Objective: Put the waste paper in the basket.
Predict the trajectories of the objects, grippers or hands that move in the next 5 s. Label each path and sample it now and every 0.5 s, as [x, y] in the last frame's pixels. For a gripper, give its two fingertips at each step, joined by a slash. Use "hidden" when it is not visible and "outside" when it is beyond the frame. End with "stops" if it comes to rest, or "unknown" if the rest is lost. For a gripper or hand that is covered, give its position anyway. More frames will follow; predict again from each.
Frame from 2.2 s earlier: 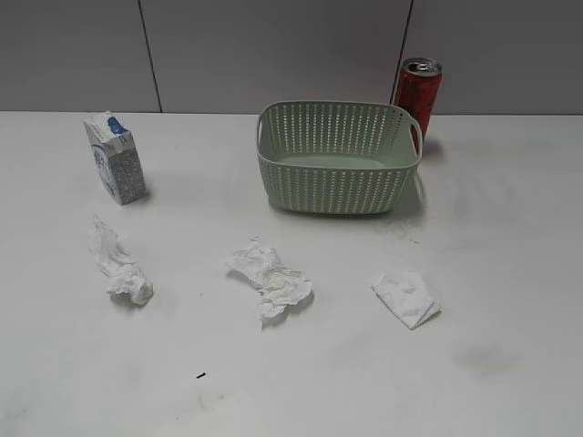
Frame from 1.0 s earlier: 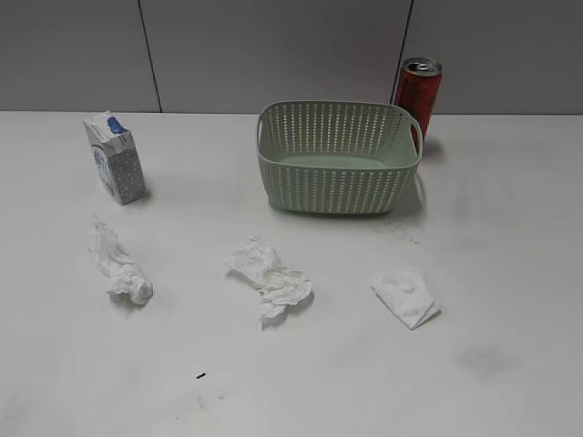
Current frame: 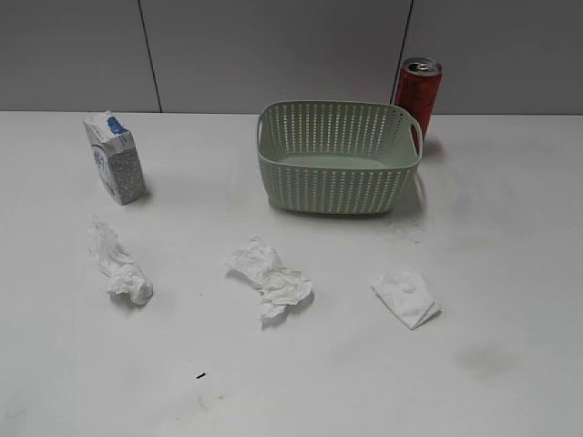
twisted white tissue: [121, 265] [121, 265] [121, 265] [121, 265] [128, 274] [133, 272] [179, 154] [265, 70] [346, 89] [350, 158] [343, 161]
robot's left gripper: outside outside [67, 219]/[96, 253] [99, 241]/[122, 271] [126, 261]/[147, 292] [137, 270]/[143, 279] [158, 200]/[159, 201] outside [342, 93]/[352, 98] [334, 84]/[376, 107] [258, 82]/[296, 102]

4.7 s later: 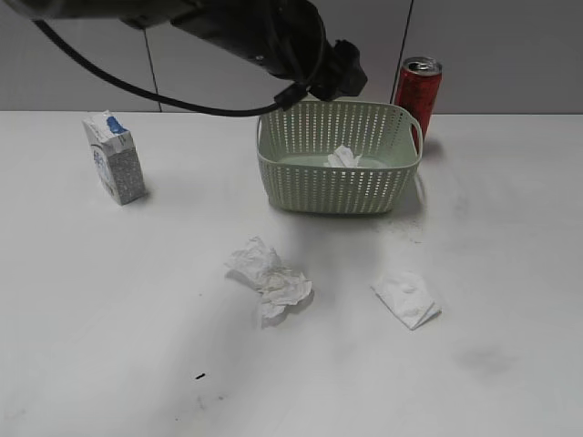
folded white tissue: [406, 299] [406, 299] [406, 299] [406, 299] [406, 299] [406, 299] [408, 299] [412, 302] [403, 260] [368, 149] [339, 63]
robot's left gripper: [330, 66]/[371, 87] [223, 121]/[260, 142] [57, 146]/[101, 168] outside outside stops
robot's right gripper: outside outside outside outside [465, 232]/[518, 224] [402, 286]/[450, 271] [388, 291]/[432, 275] [390, 303]/[423, 291] [405, 277]/[405, 277] [363, 34]/[363, 34] [331, 82]/[334, 81]

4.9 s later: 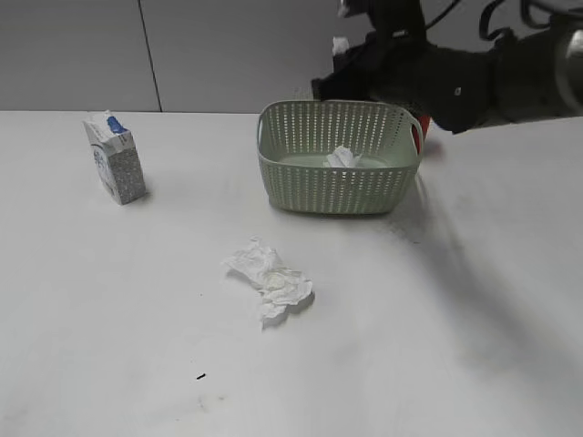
crumpled white tissue: [270, 280] [270, 280] [270, 280] [270, 280] [270, 280] [270, 280] [270, 282] [270, 283] [272, 284] [283, 242] [299, 185]
folded white tissue: [340, 56] [337, 100] [333, 144] [332, 168] stops
robot's left gripper: outside outside outside outside outside [27, 187]/[66, 225] [208, 217]/[236, 251] [267, 256]/[292, 290] [264, 277]/[285, 310] [274, 285]/[276, 289] [347, 88]/[350, 91]
robot's right gripper: [334, 65]/[335, 65] [309, 105]/[353, 89] [324, 96]/[373, 86] [472, 159]/[522, 146] outside outside outside outside stops

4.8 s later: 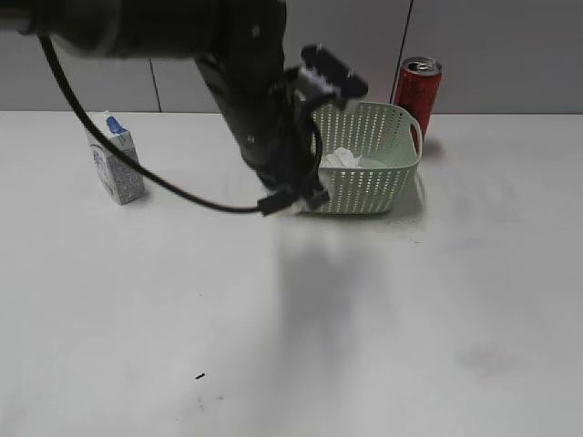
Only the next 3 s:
crumpled white tissue: [292, 192] [306, 178] [320, 164] [325, 158] stops
robot's left gripper: [300, 201]/[303, 204] [362, 45]/[365, 47] [323, 96]/[359, 126] [265, 74]/[307, 99] [66, 83]/[117, 95] outside outside

